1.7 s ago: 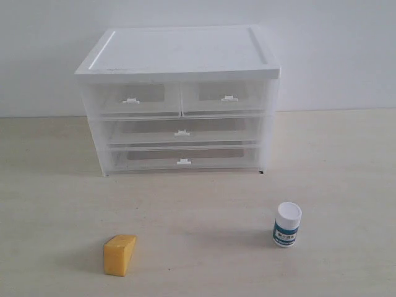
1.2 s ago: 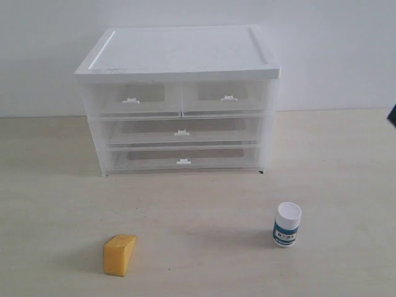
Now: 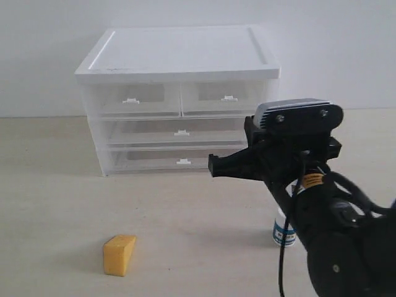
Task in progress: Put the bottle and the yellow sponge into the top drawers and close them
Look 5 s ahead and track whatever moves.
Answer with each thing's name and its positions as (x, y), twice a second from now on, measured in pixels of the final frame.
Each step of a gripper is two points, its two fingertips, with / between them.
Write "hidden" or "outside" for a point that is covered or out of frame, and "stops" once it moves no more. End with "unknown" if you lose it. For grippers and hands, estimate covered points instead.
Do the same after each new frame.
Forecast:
small clear plastic drawer: (223, 95) (223, 95) (223, 95) (223, 95) (223, 95) (223, 95) (223, 95) (223, 95) (223, 95) (226, 105) (230, 117)
robot's right gripper: (252, 122)/(252, 122) (220, 125)/(224, 125) (213, 99)/(248, 97) (218, 106)/(252, 105) (222, 95)/(255, 95) (218, 105)/(250, 103) (218, 104)/(249, 103) (223, 100)/(248, 99) (224, 101)/(240, 100) (221, 110)/(238, 109) (228, 131)/(246, 128)

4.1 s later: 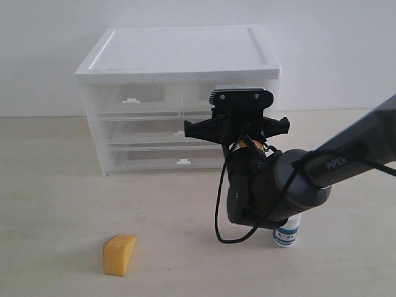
small clear plastic drawer: (223, 95) (227, 107) (231, 119) (235, 131) stops
robot's right gripper: (225, 101)/(241, 101) (221, 113)/(237, 111) (229, 138)/(247, 135) (229, 159)/(248, 156) (229, 160)/(249, 158) (215, 172)/(267, 163) (209, 202)/(260, 186) (227, 208)/(243, 195) (196, 245)/(197, 244) outside outside

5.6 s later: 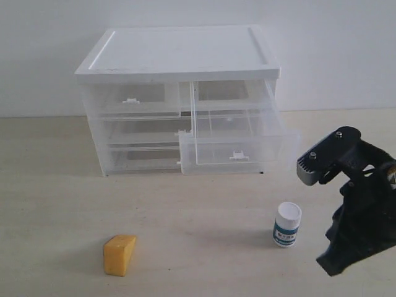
white bottle with teal label: (287, 225) (287, 225) (287, 225) (287, 225) (287, 225) (279, 205) (258, 152) (235, 100) (232, 92) (236, 109) (232, 131)
robot's right gripper: (334, 239)/(334, 238) (294, 237)/(337, 212) (273, 237)/(317, 218) (272, 232)/(302, 219) (276, 229)/(295, 221) (277, 238)/(297, 228) (257, 203)/(279, 193) (220, 98)/(245, 101) (227, 75)/(245, 89) (231, 85)/(247, 105) (224, 75)/(253, 100)

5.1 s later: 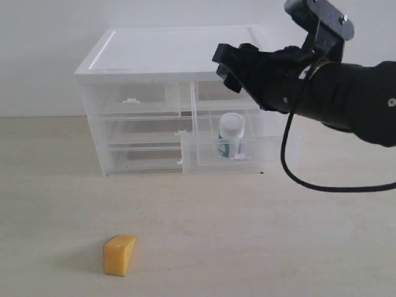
white bottle with teal label: (231, 135) (231, 135) (234, 135) (234, 136) (228, 137) (225, 138) (207, 139) (208, 138) (210, 138) (215, 137) (227, 145)
robot's right gripper: (222, 67)/(254, 83) (222, 99)/(222, 99) (214, 131)/(214, 131) (238, 102)/(238, 101) (254, 101)/(254, 101) (237, 118)/(237, 118) (219, 131)/(219, 131) (216, 101)/(216, 101) (197, 120)/(197, 120) (221, 113)/(221, 113) (244, 91)/(244, 91)

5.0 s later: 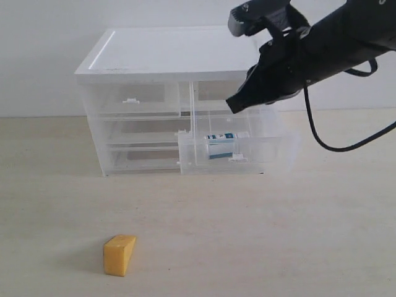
white bottle with teal label: (227, 145) (227, 145) (227, 145) (226, 136) (225, 124) (225, 124) (225, 124) (224, 116) (221, 101) (220, 94) (220, 93)
small clear plastic drawer: (233, 132) (233, 132) (233, 132) (232, 125) (230, 116) (230, 116) (230, 116) (229, 111) (225, 100) (223, 95) (223, 95)
robot's right gripper: (244, 91)/(244, 91) (255, 119)/(255, 119) (245, 172)/(245, 172) (235, 137)/(235, 137) (230, 109)/(230, 109) (223, 73)/(223, 72) (246, 137)/(246, 137) (225, 127)/(225, 126) (231, 100)/(231, 100) (229, 92)/(229, 92) (332, 113)/(332, 113)

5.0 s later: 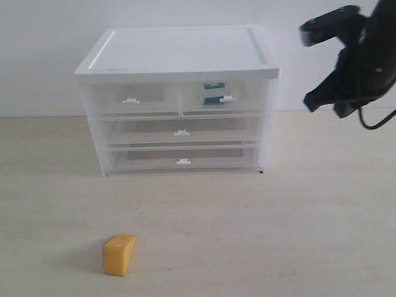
robot's right gripper: (332, 113)/(332, 113) outside outside outside outside outside outside outside stops

